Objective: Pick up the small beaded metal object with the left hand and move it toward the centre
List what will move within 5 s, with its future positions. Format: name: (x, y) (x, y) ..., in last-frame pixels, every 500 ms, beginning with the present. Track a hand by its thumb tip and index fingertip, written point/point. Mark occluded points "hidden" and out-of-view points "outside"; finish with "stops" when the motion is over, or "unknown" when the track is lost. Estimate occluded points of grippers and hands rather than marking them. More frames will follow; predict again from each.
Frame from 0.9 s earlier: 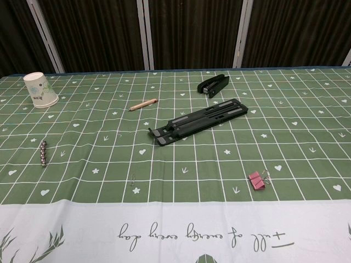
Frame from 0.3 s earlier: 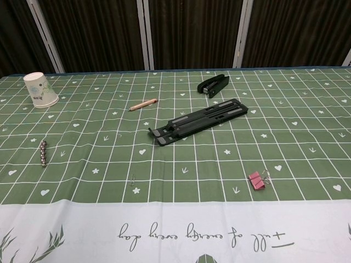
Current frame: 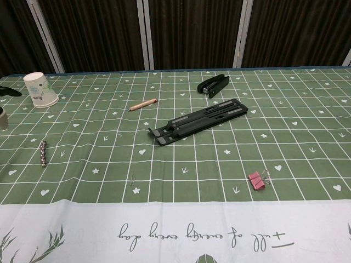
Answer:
small beaded metal stick: (43, 153) (43, 153) (43, 153) (43, 153) (43, 153) (42, 155) (35, 157) (46, 143) (73, 137) (101, 138) (120, 150)
left robot hand: (0, 147)/(4, 129) (20, 163)/(43, 159) (31, 168)/(45, 162) (35, 167)/(47, 161) (38, 168)/(49, 161) (39, 169)/(47, 162) (38, 169)/(42, 163) (42, 147)/(44, 142) (70, 140)/(70, 135) (98, 139)/(96, 134) (117, 150)/(115, 145)

